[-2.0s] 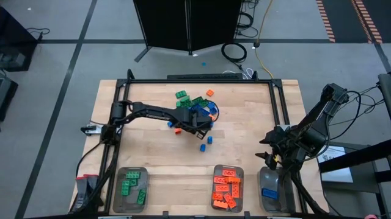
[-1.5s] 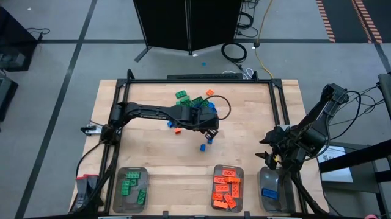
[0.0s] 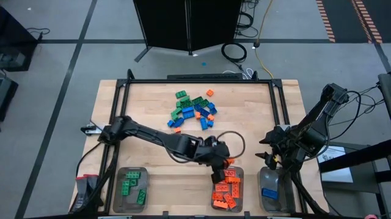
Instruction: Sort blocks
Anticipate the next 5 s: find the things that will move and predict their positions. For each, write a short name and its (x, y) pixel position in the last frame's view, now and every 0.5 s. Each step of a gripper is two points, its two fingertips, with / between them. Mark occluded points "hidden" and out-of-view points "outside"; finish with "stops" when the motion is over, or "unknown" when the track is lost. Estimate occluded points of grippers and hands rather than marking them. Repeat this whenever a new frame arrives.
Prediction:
orange brick: (228, 161) (229, 172) (229, 174) (229, 175) (230, 177) stops
robot's left gripper: (227, 160)/(228, 164) (231, 172)/(231, 176) (229, 173)/(230, 177) (229, 173)/(230, 178) (229, 173)/(229, 180) (232, 157)/(233, 166) (201, 113)/(203, 121) (203, 113)/(206, 119) (204, 118)/(211, 122) (199, 119)/(206, 121) (201, 118)/(208, 119)

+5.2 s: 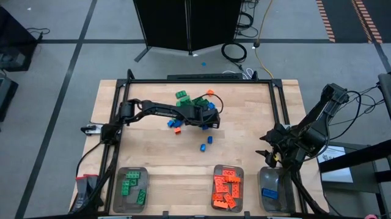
medium blue brick: (204, 125) (203, 126) (202, 126) (203, 126) (203, 126) (203, 126) (202, 126) (202, 127) hidden hidden (238, 126)
small blue square brick: hidden hidden hidden (208, 128) (208, 128) (208, 128) (209, 128) (210, 129) (213, 130) stops
robot's left gripper: (203, 120)/(209, 122) (200, 123)/(206, 125) (197, 123)/(203, 125) (198, 120)/(204, 122) (198, 121)/(205, 122) (196, 121)/(205, 123) (196, 124)/(205, 126) (197, 126)/(202, 127) (205, 129)/(209, 130) (218, 120)/(222, 123) (240, 125)/(241, 131)
robot's right gripper: (256, 151)/(260, 139) (256, 150)/(260, 138) (256, 150)/(260, 138) (256, 150)/(260, 138) (256, 150)/(260, 138) (256, 149)/(261, 138) (257, 149)/(261, 137) (257, 149)/(261, 137) (254, 143)/(259, 131) (250, 134)/(257, 122) (255, 126)/(260, 114)

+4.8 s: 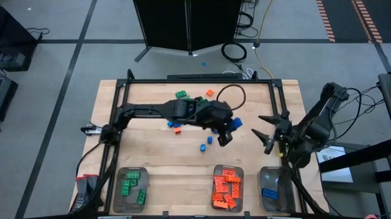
medium blue brick: (235, 125) (244, 128) (247, 128) (249, 127) (249, 127) (249, 127) (249, 126) (250, 125) (260, 151) (270, 179) (271, 185)
robot's left gripper: (233, 122)/(235, 128) (244, 128)/(245, 135) (248, 124)/(249, 131) (250, 125)/(250, 132) (250, 125)/(250, 132) (250, 124)/(250, 131) (250, 124)/(250, 131) (241, 122)/(242, 135) (225, 128)/(225, 140) (227, 129)/(227, 141) (229, 134)/(229, 145)
robot's right gripper: (252, 128)/(259, 116) (269, 134)/(267, 116) (261, 134)/(262, 116) (254, 130)/(255, 112) (251, 130)/(252, 113) (251, 127)/(251, 117) (250, 127)/(250, 119) (252, 125)/(252, 117) (257, 153)/(257, 148) (266, 184)/(266, 178) (271, 189)/(272, 181)

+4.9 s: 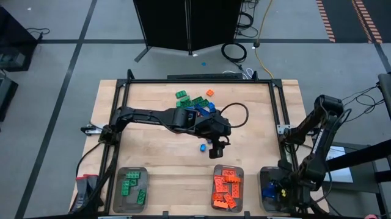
small blue brick: (203, 148) (203, 148) (203, 148) hidden hidden hidden hidden hidden (236, 130) (238, 127) (240, 123)
robot's left gripper: (229, 133)/(230, 145) (208, 127)/(211, 137) (198, 136)/(207, 139) (199, 140)/(208, 143) (200, 146)/(208, 149) (200, 147)/(205, 150) (208, 145)/(210, 147) (224, 126)/(226, 129) (242, 130)/(243, 133) (245, 121)/(245, 123) (245, 122)/(245, 125)
robot's right gripper: (270, 189)/(271, 182) (272, 185)/(273, 174) (275, 175)/(276, 165) (275, 175)/(276, 166) (274, 175)/(275, 166) (274, 175)/(275, 165) (264, 166)/(265, 156) (254, 144)/(257, 134) (252, 134)/(258, 120) (248, 132)/(254, 119) (242, 128)/(248, 114)

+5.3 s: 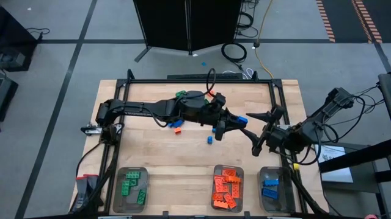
small blue brick: (242, 120) (245, 121) (246, 120) (248, 118) (255, 133) (261, 163) (269, 188) (272, 189) stops
robot's left gripper: (245, 122)/(245, 125) (247, 124)/(248, 127) (250, 123)/(250, 126) (247, 125)/(248, 131) (225, 103)/(228, 112) (219, 106)/(223, 114) (220, 114)/(224, 123) (222, 127)/(225, 136) (219, 128)/(221, 137) (213, 138)/(214, 148) (212, 135)/(212, 145)
robot's right gripper: (240, 127)/(246, 114) (239, 124)/(244, 115) (241, 120)/(244, 114) (244, 114)/(248, 108) (257, 126)/(261, 119) (260, 173)/(261, 168) (277, 191)/(279, 185) (279, 193)/(281, 182) (278, 189)/(281, 178) (276, 187)/(279, 177) (274, 186)/(278, 176)

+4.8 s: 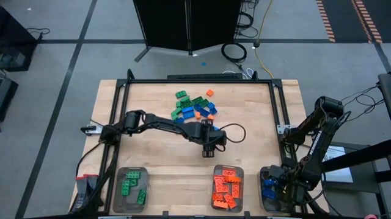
medium blue brick: (271, 182) (271, 182) (271, 182) (271, 182) (271, 182) hidden hidden (263, 165) stops
small blue brick: (273, 189) (273, 189) (273, 189) (273, 189) (273, 189) hidden hidden hidden (274, 174) stops
small blue brick: hidden hidden hidden hidden hidden hidden hidden (230, 121) (238, 116) (240, 113) (241, 113)
gray plastic bin: (276, 190) (276, 190) (276, 190) (276, 190) (276, 190) (273, 181) (271, 176) stops
long blue brick: (269, 193) (269, 193) (269, 193) (269, 193) (269, 193) (266, 188) (264, 183) stops
robot's left gripper: (212, 134)/(213, 143) (213, 134)/(212, 144) (214, 135)/(213, 144) (212, 136)/(212, 145) (211, 138)/(211, 144) (211, 136)/(212, 140) (219, 123)/(221, 128) (239, 121)/(241, 124) (244, 116)/(244, 119) stops
robot's right gripper: (275, 187)/(278, 176) (274, 186)/(278, 176) (274, 186)/(278, 176) (274, 186)/(278, 175) (275, 186)/(278, 175) (264, 178)/(267, 168) (248, 155)/(253, 145) (243, 128)/(249, 115) (241, 129)/(246, 115) (237, 121)/(243, 108) (237, 117)/(240, 110)

